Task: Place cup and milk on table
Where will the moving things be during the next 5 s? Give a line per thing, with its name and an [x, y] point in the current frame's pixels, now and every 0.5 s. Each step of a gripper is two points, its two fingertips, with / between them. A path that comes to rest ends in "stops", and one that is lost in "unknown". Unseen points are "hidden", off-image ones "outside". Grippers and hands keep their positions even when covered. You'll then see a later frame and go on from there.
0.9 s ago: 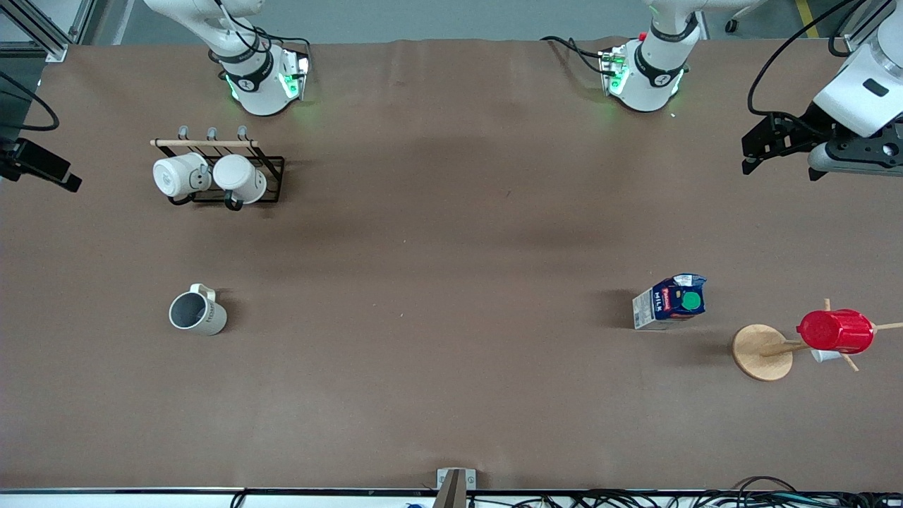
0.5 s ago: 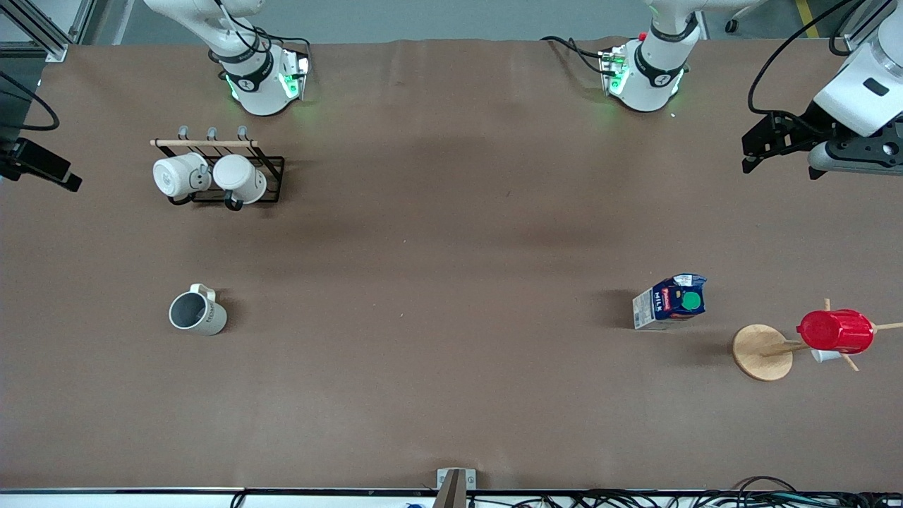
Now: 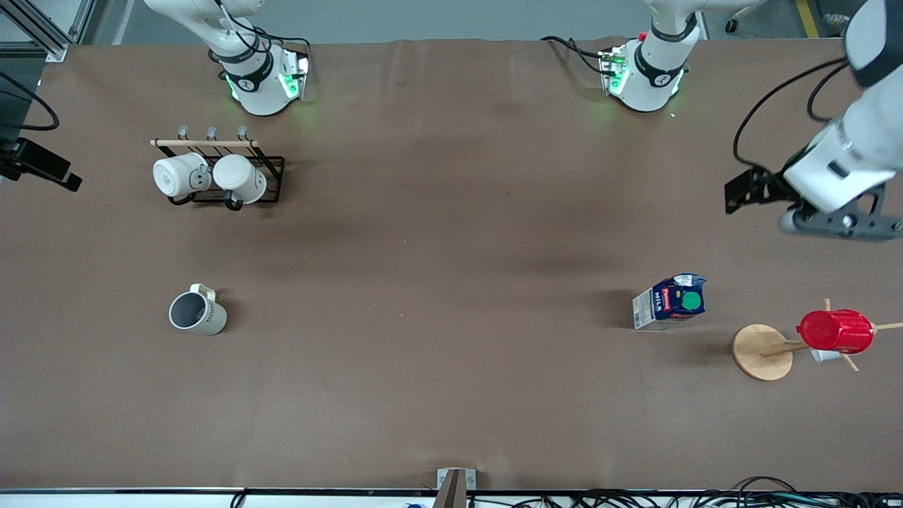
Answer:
grey mug: [198, 310] [198, 310] [198, 310] [198, 310] [198, 310] [198, 310] [198, 310] [224, 311] [305, 302] [394, 288] [430, 290]
blue milk carton: [669, 302] [669, 302] [664, 303] [660, 303] [622, 296] [547, 281] [526, 276] [511, 274] [503, 276] [494, 279] [484, 279]
robot's left gripper: [727, 211]/[783, 216] [689, 278]/[736, 278] [668, 300]/[711, 301] [669, 297]/[693, 297] [629, 293]/[645, 293] [527, 263]/[543, 264] [515, 264]/[530, 264] [510, 263]/[525, 263] [498, 265]/[513, 264] [491, 268]/[506, 266] [483, 270]/[498, 268]
robot's right gripper: [12, 170]/[70, 181] [12, 170]/[70, 181] [12, 170]/[70, 181] [2, 199]/[60, 208] [73, 279]/[121, 282] [123, 291]/[164, 293] [155, 306]/[179, 307] [182, 308]/[184, 308] [289, 298]/[290, 298] [378, 278]/[380, 279] [412, 285]/[413, 286]

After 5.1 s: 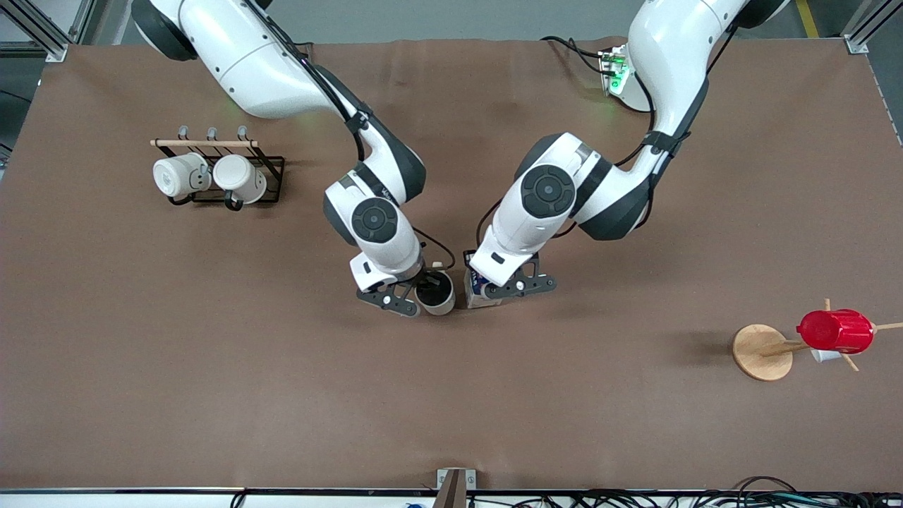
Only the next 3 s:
robot's left gripper: [480, 270]/[495, 268] [472, 271]/[487, 269] [459, 273]/[492, 268] [476, 279]/[519, 271] [581, 285]/[631, 271] [675, 242]/[734, 233] [718, 196]/[777, 194]
robot's right gripper: [416, 284]/[417, 285] [415, 281]/[427, 284] [363, 275]/[403, 289] [166, 244]/[215, 266] [10, 193]/[69, 211] [10, 180]/[70, 190] [25, 182]/[85, 190]

